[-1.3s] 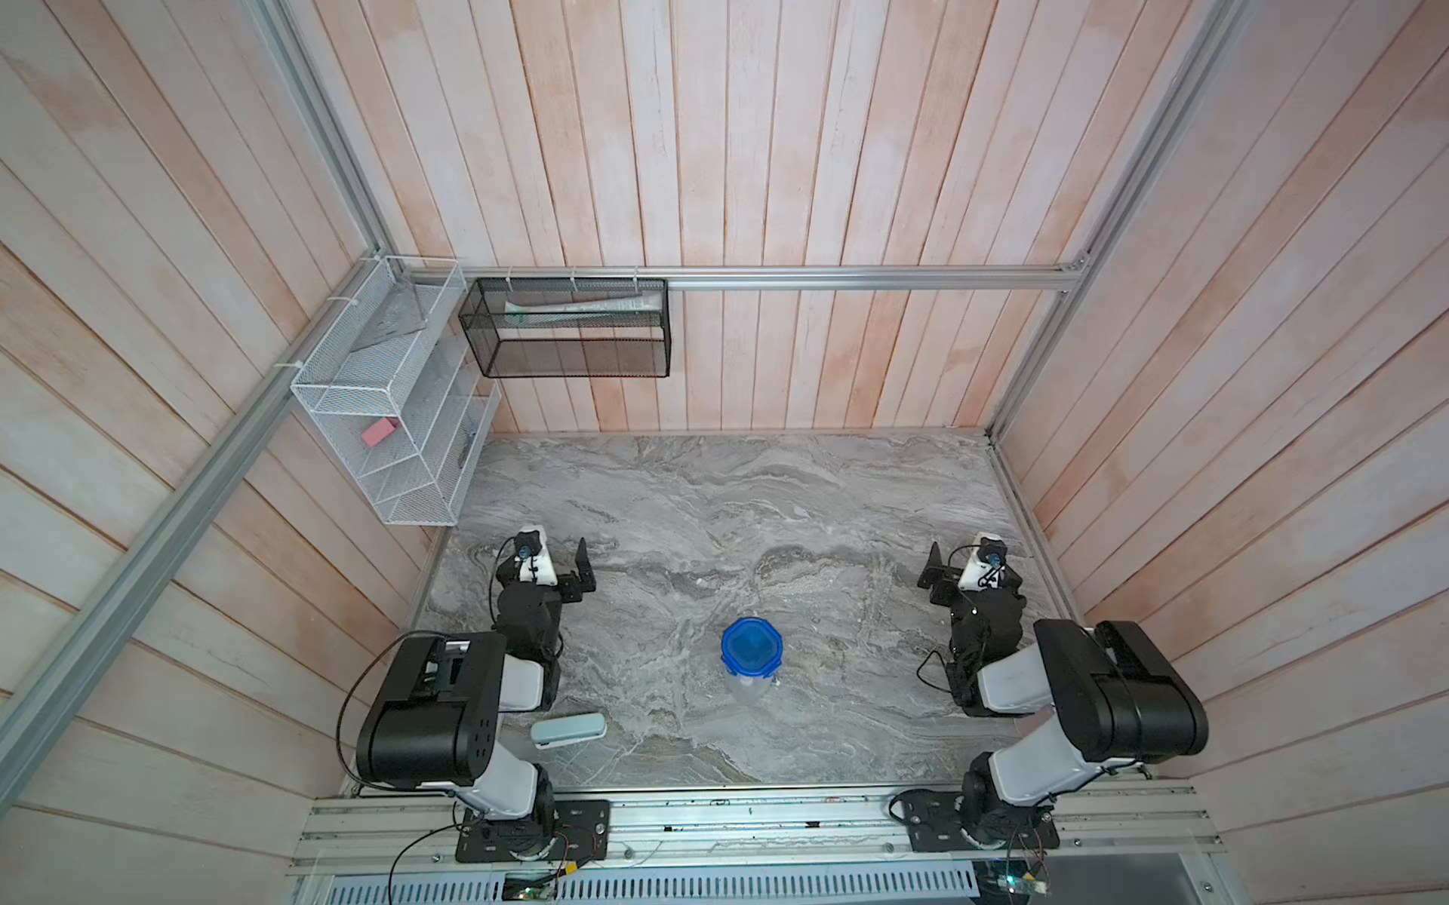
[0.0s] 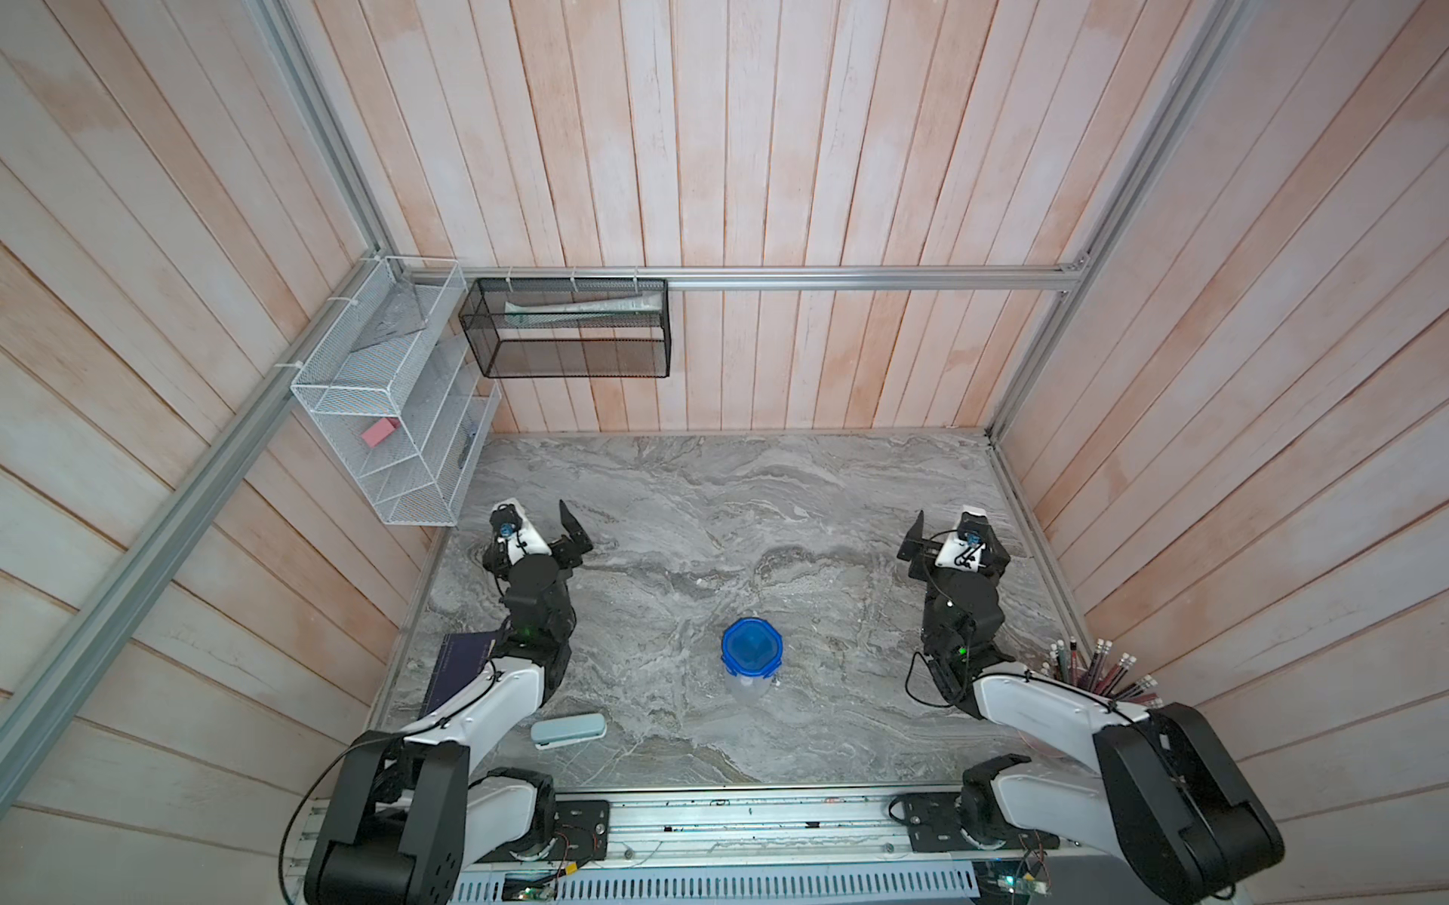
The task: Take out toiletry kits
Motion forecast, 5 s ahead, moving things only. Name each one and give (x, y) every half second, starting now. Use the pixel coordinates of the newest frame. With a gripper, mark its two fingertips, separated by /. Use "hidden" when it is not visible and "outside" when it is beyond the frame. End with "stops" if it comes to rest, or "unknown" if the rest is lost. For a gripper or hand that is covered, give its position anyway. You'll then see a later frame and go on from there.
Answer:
clear container with blue lid: (752, 652) (752, 652) (752, 652) (752, 652) (752, 652) (743, 640) (730, 621) stops
robot's left gripper: (504, 527)/(561, 503) (527, 533)/(574, 505) (653, 595)/(702, 591) (701, 683)/(746, 680) (695, 690)/(732, 688) (675, 649)/(714, 638) (681, 623)/(722, 615) (678, 620)/(723, 612) (687, 611)/(730, 602) stops
robot's right gripper: (923, 513)/(986, 527) (866, 538)/(915, 545) (805, 625)/(831, 622) (789, 680)/(805, 676) (781, 701)/(817, 689) (760, 688)/(793, 674) (730, 660)/(762, 647) (769, 659)/(787, 650) (778, 605)/(776, 612) (755, 604)/(751, 614) (751, 598)/(748, 610)

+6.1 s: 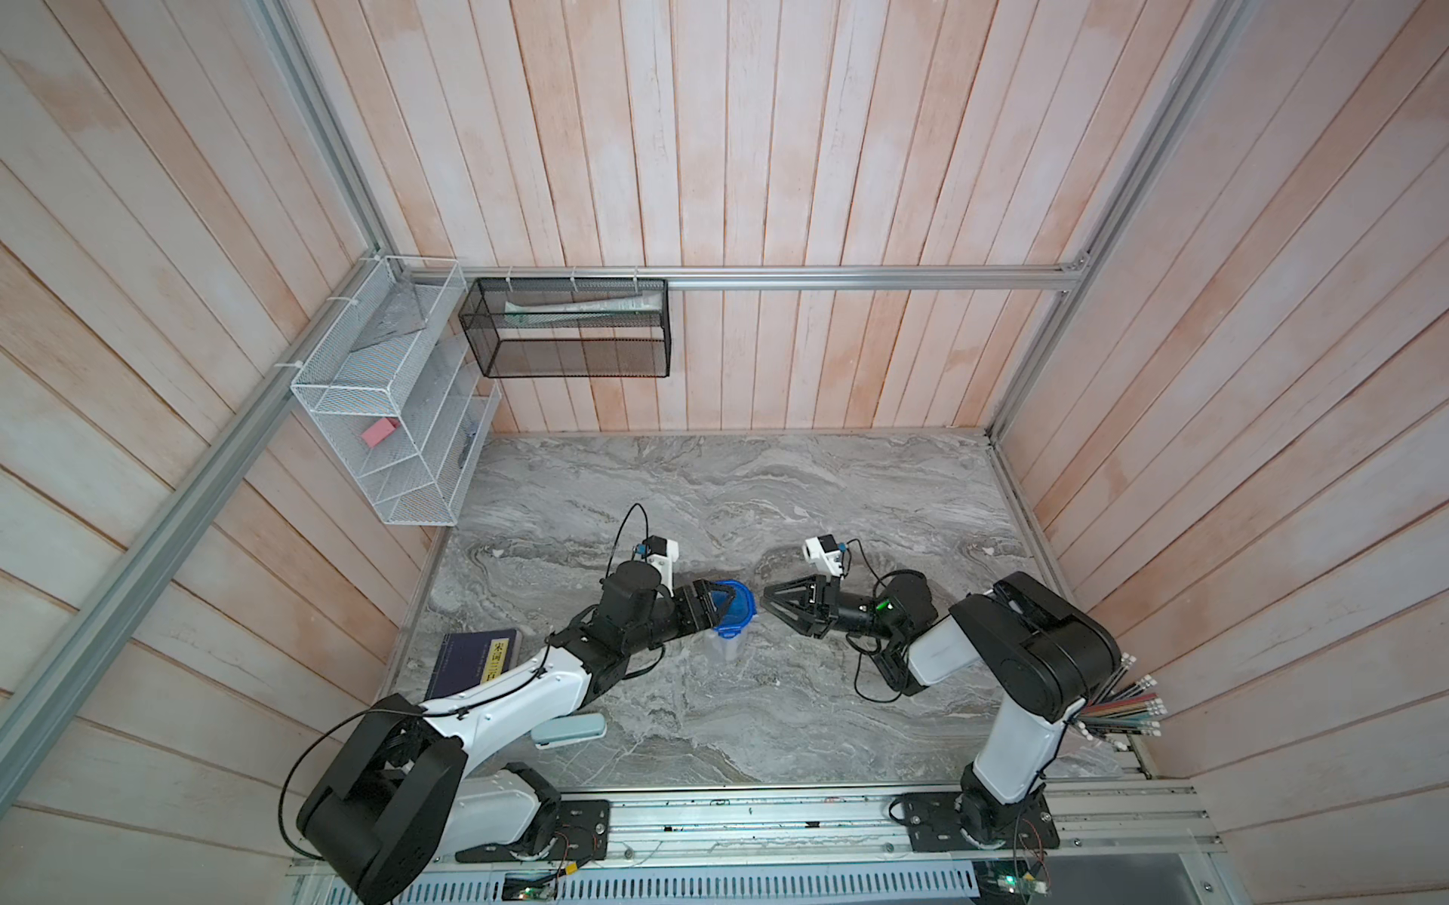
robot's left gripper: (703, 606)/(733, 595) (706, 602)/(734, 592) (708, 599)/(733, 590) (709, 594)/(732, 586) (711, 601)/(734, 593) (683, 617)/(720, 602) (661, 620)/(707, 605) (659, 612)/(702, 599) (650, 593)/(694, 576) stops
robot's right gripper: (765, 593)/(761, 603) (752, 597)/(751, 606) (750, 600)/(748, 610) (757, 604)/(756, 609) (761, 606)/(759, 614) (781, 604)/(779, 614) (767, 615)/(774, 615) (749, 672)/(749, 672) (742, 663)/(743, 662) (724, 596)/(725, 596) (739, 682)/(740, 682)

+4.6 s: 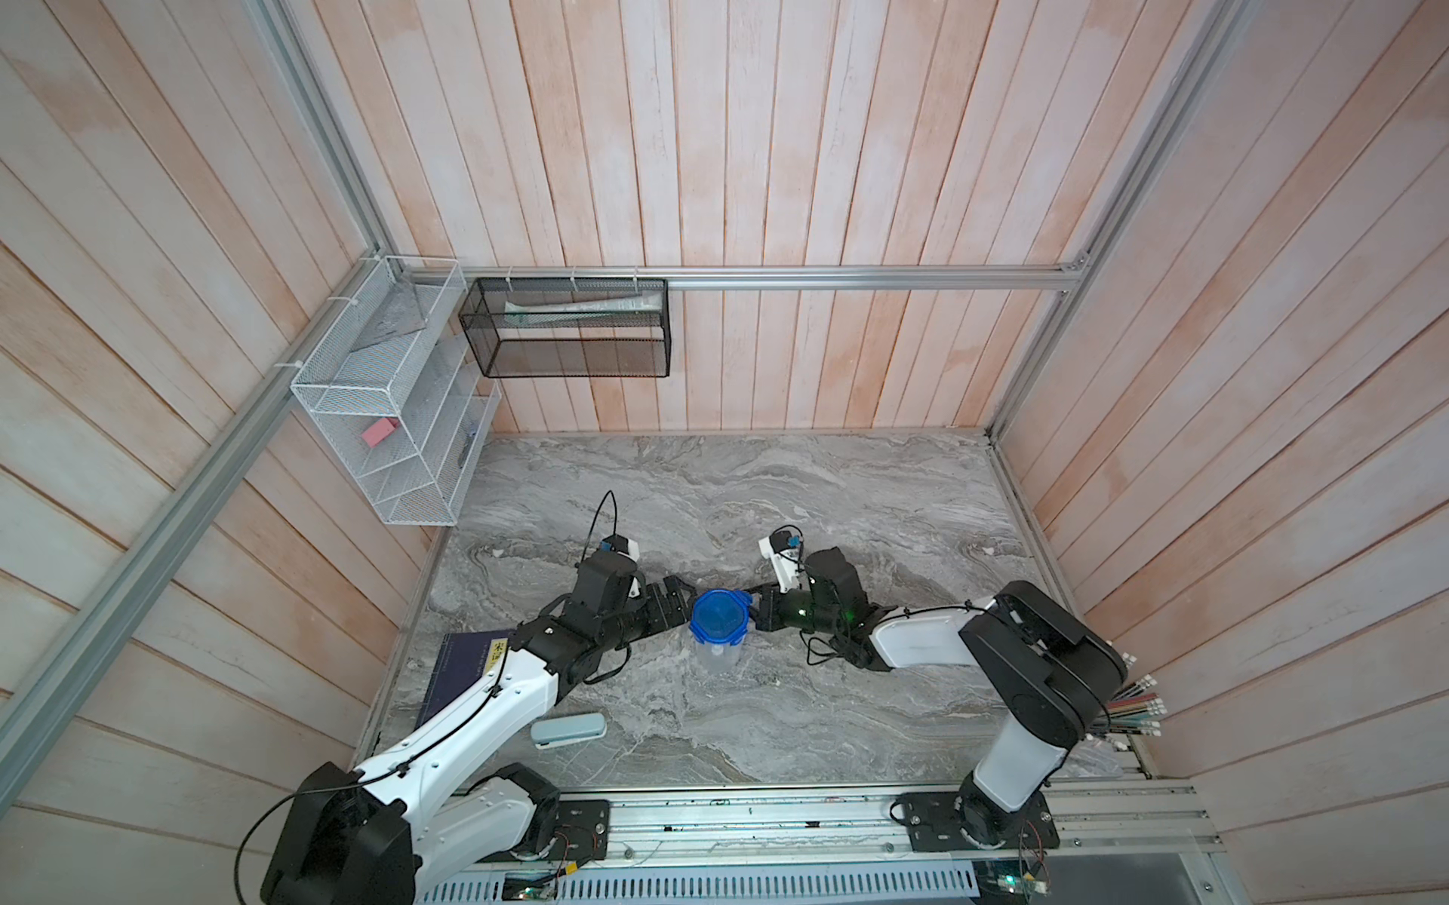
robot's left gripper: (649, 609)/(695, 592) (651, 591)/(696, 573) (658, 587)/(702, 569) (684, 600)/(717, 583) (684, 642)/(714, 620) (686, 646)/(723, 621) (663, 614)/(707, 593) (669, 613)/(709, 595) (676, 607)/(712, 590) stops
robot's right gripper: (731, 599)/(732, 599) (737, 696)/(738, 696) (727, 649)/(728, 649) (748, 629)/(749, 629) (716, 595)/(717, 595) (727, 587)/(727, 586) (755, 612)/(764, 610) (738, 628)/(741, 629) (731, 619)/(732, 622) (728, 607)/(728, 611) (723, 626)/(723, 630)

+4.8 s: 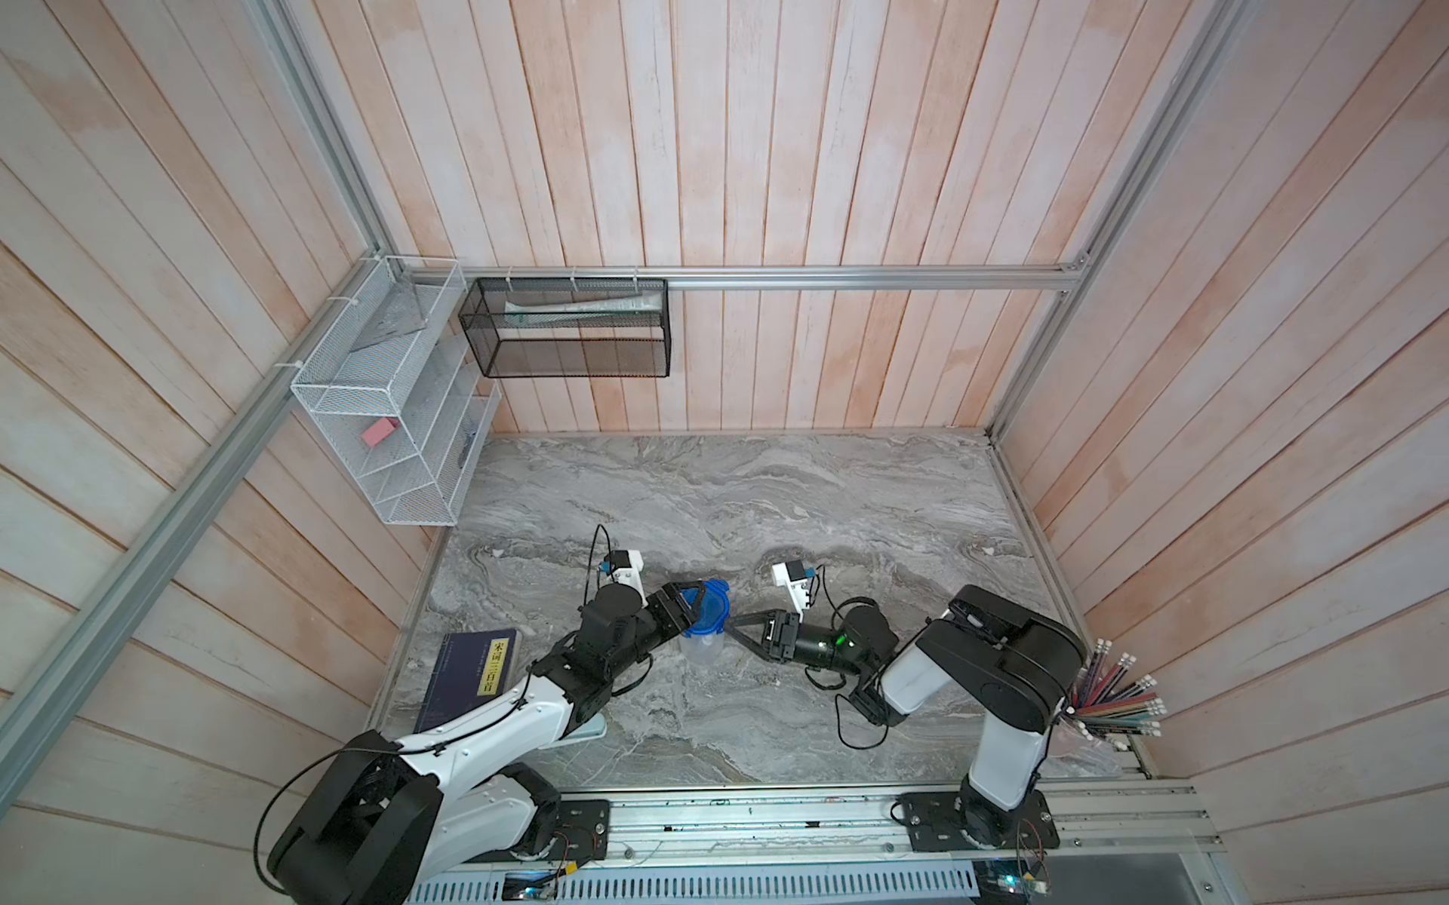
clear container with blue lid: (702, 611) (708, 614) (714, 617) (715, 624) (718, 636) (728, 632) (735, 639) (735, 645) (731, 653) (726, 659) (721, 664)
robot's left gripper: (680, 604)/(703, 589) (683, 604)/(705, 589) (693, 606)/(718, 592) (691, 612)/(717, 598) (690, 631)/(718, 616) (702, 629)/(730, 614) (710, 638)/(736, 623) (702, 650)/(738, 630) (691, 668)/(738, 644) (681, 670)/(734, 649) (670, 669)/(722, 650)
robot's right gripper: (724, 625)/(724, 629) (725, 630)/(726, 633) (731, 639)/(732, 640) (732, 647)/(732, 647) (740, 655)/(740, 655) (753, 642)/(753, 642) (763, 640)/(763, 640) (767, 647)/(767, 648) (768, 660)/(768, 663) stops

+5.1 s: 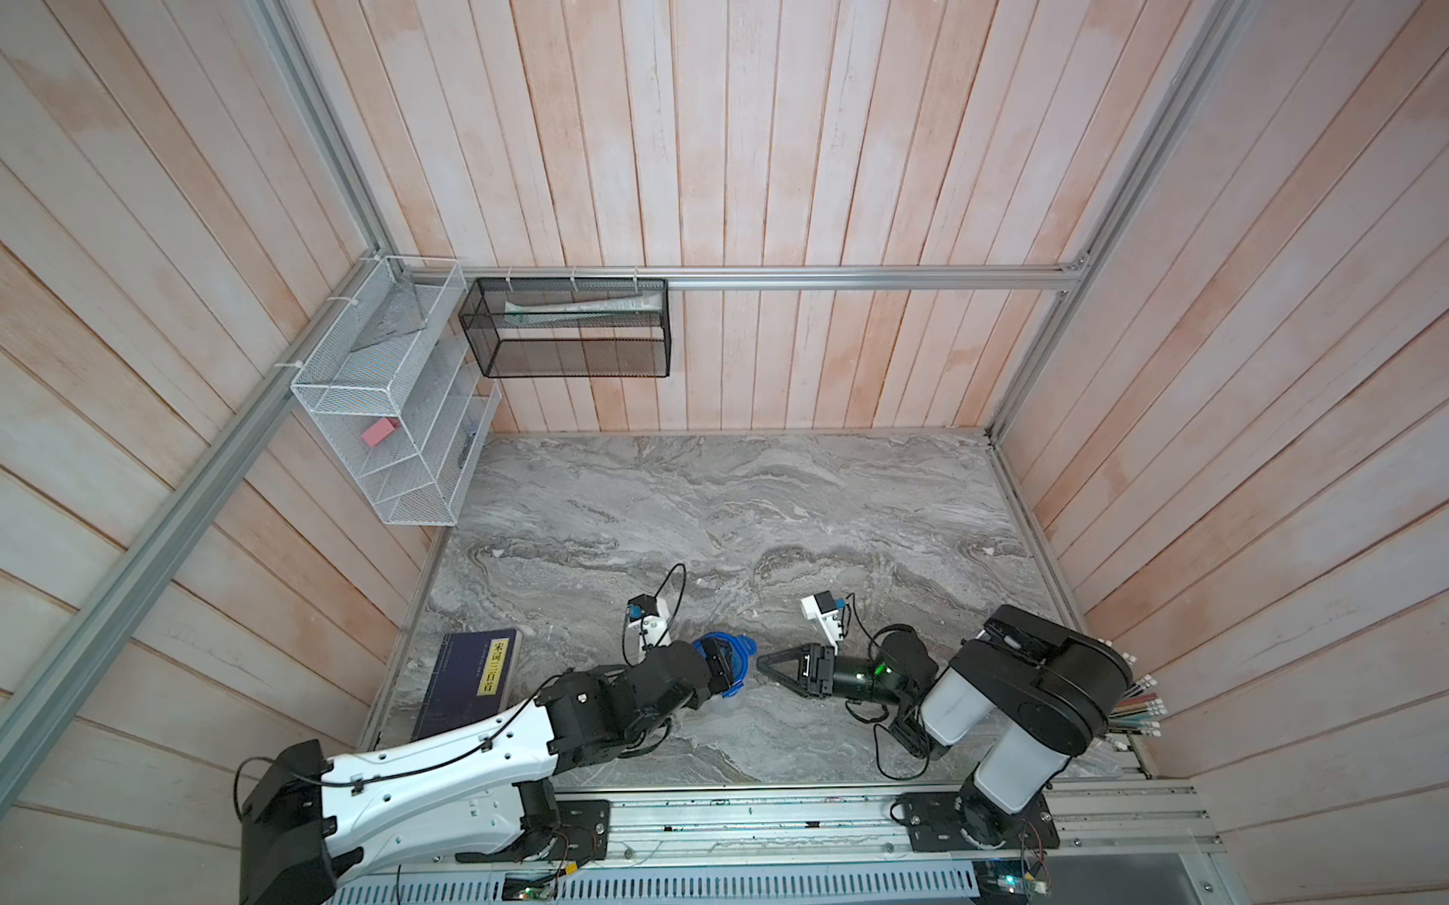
clear container with blue lid: (720, 665) (729, 661) (720, 655) (712, 652) (711, 652) (709, 652) (709, 652) (710, 649) (713, 646) (715, 647) (697, 644)
robot's left gripper: (675, 666)/(729, 648) (670, 651)/(724, 634) (683, 677)/(730, 657) (687, 679)/(733, 659) (685, 683)/(728, 660) (685, 685)/(726, 661) (686, 684)/(726, 661) (688, 682)/(727, 657) (686, 679)/(726, 654) (663, 618)/(717, 599) (609, 603)/(663, 578)
robot's right gripper: (759, 663)/(759, 667) (761, 660)/(761, 665) (753, 664)/(751, 661) (733, 623)/(735, 621) (744, 655)/(745, 656) (736, 653)/(736, 662) (739, 647)/(736, 656) (754, 639)/(751, 648) (765, 631)/(760, 637) (755, 633)/(756, 632) (719, 694)/(720, 694)

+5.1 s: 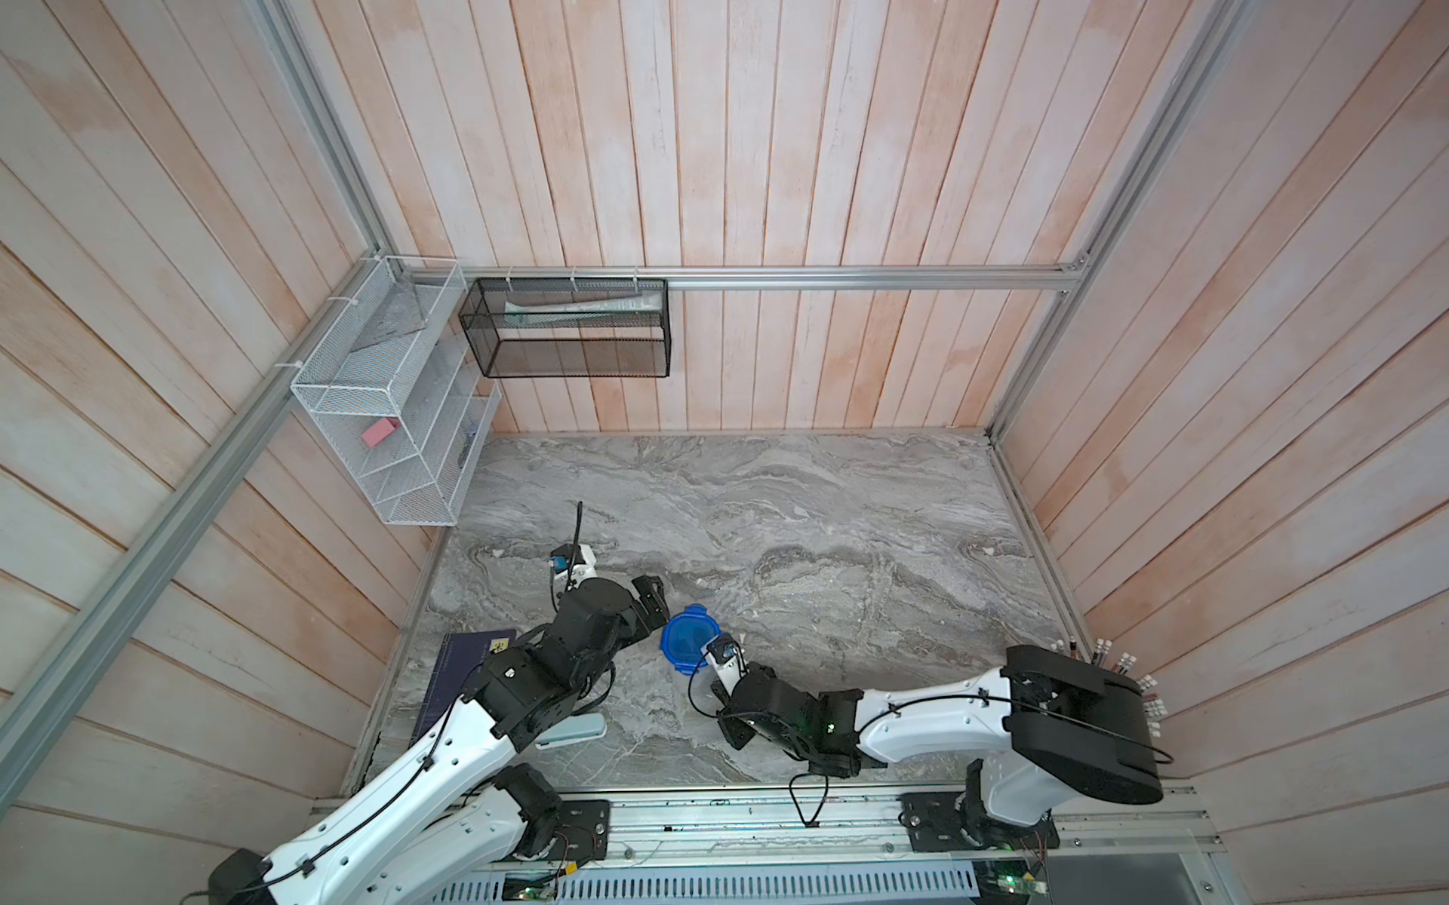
robot's left gripper: (607, 607)/(659, 581) (630, 612)/(679, 588) (628, 621)/(675, 596) (658, 635)/(701, 609) (656, 641)/(700, 614) (654, 641)/(697, 613) (659, 639)/(701, 612) (661, 636)/(702, 608) (664, 635)/(702, 607) (668, 632)/(704, 605) (679, 643)/(711, 616)
robot's right gripper: (713, 687)/(714, 686) (727, 651)/(728, 650) (683, 599)/(684, 599) (698, 592)/(699, 592) (709, 574)/(709, 574) (743, 644)/(751, 634) (722, 639)/(722, 640) (713, 625)/(711, 628) (718, 633)/(717, 637) (717, 623)/(716, 627) (730, 623)/(730, 629)

